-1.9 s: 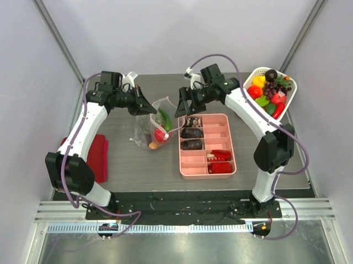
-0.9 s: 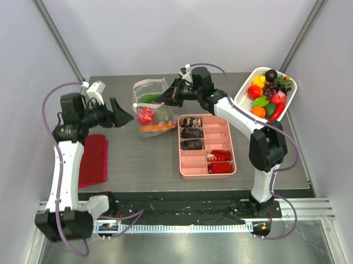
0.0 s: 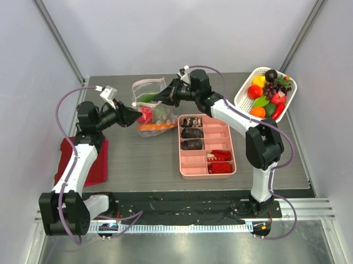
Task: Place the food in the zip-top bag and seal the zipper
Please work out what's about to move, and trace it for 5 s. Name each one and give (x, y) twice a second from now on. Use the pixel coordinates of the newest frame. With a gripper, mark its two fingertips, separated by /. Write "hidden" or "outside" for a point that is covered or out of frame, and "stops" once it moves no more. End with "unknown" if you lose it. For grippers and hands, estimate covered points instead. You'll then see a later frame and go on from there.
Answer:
clear zip-top bag: (153, 109) (154, 109) (152, 114) (153, 119) (152, 125) (150, 127) (150, 129) (151, 129) (154, 124) stops
red tomato: (145, 116) (145, 115) (145, 120) (145, 125) (146, 133) (145, 138) (145, 141) (145, 140) (142, 133) (143, 130) (145, 130)
orange carrot: (157, 127) (156, 127) (155, 131) (154, 137) (155, 143) (154, 148) (155, 148) (156, 147) (156, 142) stops
green chili pepper: (150, 98) (151, 98) (148, 102) (148, 107) (147, 114) (146, 120) (145, 120) (146, 119) (150, 115) (151, 114) (153, 114)
pale green round vegetable: (162, 114) (162, 115) (160, 118) (160, 123) (159, 130) (158, 133) (158, 135) (159, 134) (160, 130) (161, 129) (162, 128)
left gripper: (142, 113)/(140, 116) (139, 112)/(137, 114) (138, 116)/(137, 118) (139, 121)/(138, 122) (142, 129)/(141, 131) (142, 136)/(141, 138) (140, 138)/(139, 140) (139, 138)/(138, 139) (135, 128)/(140, 140) (137, 118)/(139, 134) (139, 119)/(139, 127)
right gripper: (152, 98)/(154, 100) (155, 101)/(160, 106) (167, 97)/(170, 100) (159, 97)/(161, 115) (142, 106)/(151, 125) (135, 123)/(145, 128) (138, 130)/(142, 132) (139, 131)/(142, 133) (141, 125)/(143, 126) (141, 122)/(144, 124) (141, 121)/(143, 123)

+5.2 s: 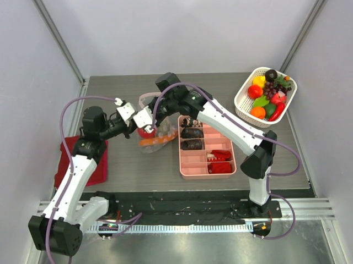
clear zip-top bag: (157, 123) (156, 126) (154, 133) (152, 133) (149, 130) (148, 130) (147, 132) (148, 131) (151, 121) (155, 120) (155, 124)
red tomato: (146, 130) (145, 131) (145, 131) (143, 128) (141, 126) (142, 127) (143, 128) (142, 126) (140, 116) (148, 109) (149, 112)
orange carrot: (158, 140) (157, 143) (155, 144) (152, 143) (148, 142) (146, 143) (146, 144) (145, 143) (142, 136) (149, 136) (151, 140)
pale green round vegetable: (163, 127) (162, 129) (161, 130) (159, 128) (158, 127) (158, 129) (157, 130) (156, 130) (155, 125) (158, 126) (158, 128)
left gripper: (140, 122)/(139, 125) (140, 121)/(138, 124) (141, 121)/(140, 123) (138, 119)/(137, 120) (136, 114)/(135, 117) (140, 115)/(139, 116) (141, 115)/(140, 117) (139, 111)/(138, 113) (134, 100)/(133, 102) (138, 94)/(137, 97) (154, 101)/(151, 105)
right gripper: (141, 120)/(143, 122) (143, 120)/(145, 122) (151, 116)/(153, 118) (162, 107)/(164, 108) (168, 100)/(171, 107) (166, 80)/(173, 110) (154, 92)/(161, 115) (151, 105)/(153, 107) (155, 101)/(157, 102) (154, 96)/(156, 98) (149, 94)/(152, 96)

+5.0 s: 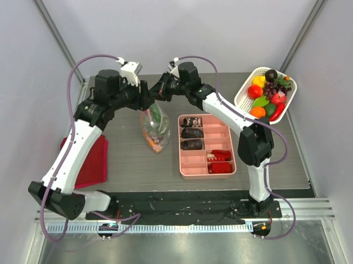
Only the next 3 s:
clear zip-top bag: (155, 124) (153, 120) (150, 117) (147, 111) (149, 126) (147, 136) (146, 144)
red tomato: (149, 112) (149, 107) (153, 104) (156, 102) (159, 124) (158, 137) (158, 147)
orange carrot: (151, 140) (149, 141) (147, 142) hidden (149, 114) (151, 122) (153, 129)
green chili pepper: (156, 114) (152, 113) (148, 110) (144, 110) (145, 133) (145, 145) (145, 156)
pale green round vegetable: (158, 128) (156, 127) (152, 126) (146, 120) (142, 125) (142, 134) (142, 141)
left gripper: (154, 101)/(151, 104) (146, 103)/(144, 108) (138, 104)/(136, 108) (140, 104)/(137, 106) (145, 135)/(143, 138) (141, 130)/(142, 139) (138, 125)/(142, 141)
right gripper: (149, 94)/(152, 96) (145, 93)/(148, 95) (148, 86)/(153, 94) (176, 71)/(182, 81) (201, 70)/(207, 79) (212, 84)/(217, 89) (221, 96)/(225, 98)

